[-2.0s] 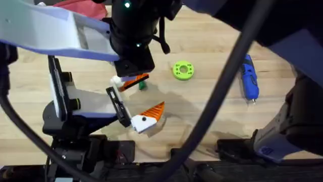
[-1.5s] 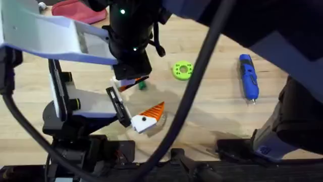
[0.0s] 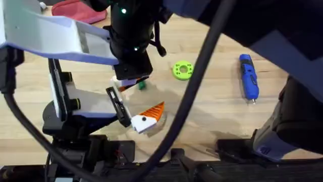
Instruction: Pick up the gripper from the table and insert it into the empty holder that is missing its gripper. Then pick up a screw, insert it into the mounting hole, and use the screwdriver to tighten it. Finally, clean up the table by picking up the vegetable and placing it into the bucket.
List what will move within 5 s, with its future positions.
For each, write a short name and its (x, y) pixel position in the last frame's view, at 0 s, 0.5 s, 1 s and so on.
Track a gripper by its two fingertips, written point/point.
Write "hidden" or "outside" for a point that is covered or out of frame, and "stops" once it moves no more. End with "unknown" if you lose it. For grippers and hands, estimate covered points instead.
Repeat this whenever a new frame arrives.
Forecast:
right gripper: (125, 81)/(125, 78) (124, 81)/(124, 78) (124, 81)/(124, 78) (124, 81)/(124, 78) (124, 81)/(124, 78) (127, 94)/(125, 66) (138, 89)/(139, 55) (157, 69)/(170, 42) (195, 58)/(220, 45) (244, 69)/(278, 72) (242, 74)/(282, 82)

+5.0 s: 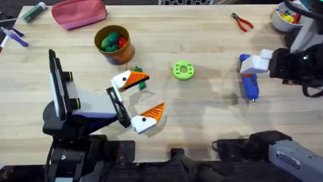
blue electric screwdriver: (249, 78) (249, 78) (249, 78) (249, 78) (249, 78) (249, 78) (248, 78) (248, 74) (240, 41) (207, 21) (170, 11)
small black screw: (124, 79) (124, 79) (127, 86) (131, 93) stops
left gripper: (149, 77)/(164, 102) (149, 77)/(164, 102) (152, 82)/(160, 96) (156, 88)/(156, 89) stops
right gripper: (242, 74)/(282, 82) (238, 75)/(276, 80) (240, 69)/(276, 74) (242, 63)/(276, 68) (238, 67)/(268, 70) (234, 72)/(261, 73) (237, 74)/(255, 73) (239, 69)/(255, 69) (231, 28)/(246, 29) outside outside

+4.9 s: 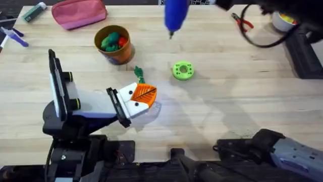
blue electric screwdriver: (177, 8) (145, 22) (120, 34) (102, 43) (99, 47) (99, 49) (99, 52) (100, 50) (102, 35) (138, 24) (194, 26)
right gripper: outside (121, 14)/(127, 2) (112, 52)/(112, 27) (102, 68)/(103, 37) (99, 70)/(101, 40) (99, 71)/(101, 41) (99, 71)/(101, 43) (100, 70)/(102, 42) (94, 48)/(98, 22) (124, 22)/(134, 7) (179, 19)/(194, 11)

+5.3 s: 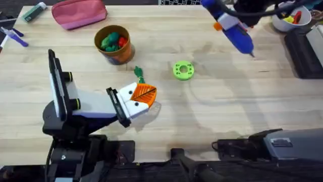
blue electric screwdriver: (228, 26) (227, 50) (223, 58) stops
small black screw: (131, 93) (131, 93) (131, 93) (129, 90) (127, 84) (115, 76) (102, 73) hidden hidden hidden hidden
left gripper: (156, 88)/(156, 89) (156, 88)/(156, 89) (156, 88)/(156, 89) (155, 86)/(158, 92) (152, 82)/(160, 96) (139, 72)/(158, 93) (112, 62)/(140, 71) (98, 60)/(131, 62) (115, 70)/(143, 68) (128, 77)/(152, 72) (132, 82)/(151, 77)
right gripper: (216, 27)/(228, 17) (215, 51)/(223, 41) (211, 63)/(218, 51) (214, 42)/(233, 36) (228, 33)/(256, 26) (241, 59)/(272, 46) (235, 87)/(267, 80) (235, 85)/(267, 79) stops

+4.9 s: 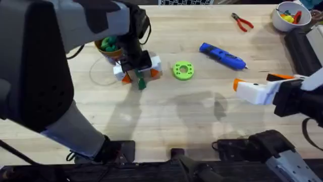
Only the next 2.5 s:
green toy vegetable: (140, 78) (140, 78) (132, 64) (102, 36) (116, 42) (120, 41)
left gripper: (131, 82)/(152, 76) (138, 80)/(144, 79) (130, 64)/(136, 64) (98, 33)/(106, 33) (110, 41)/(121, 41) (92, 33)/(122, 31)

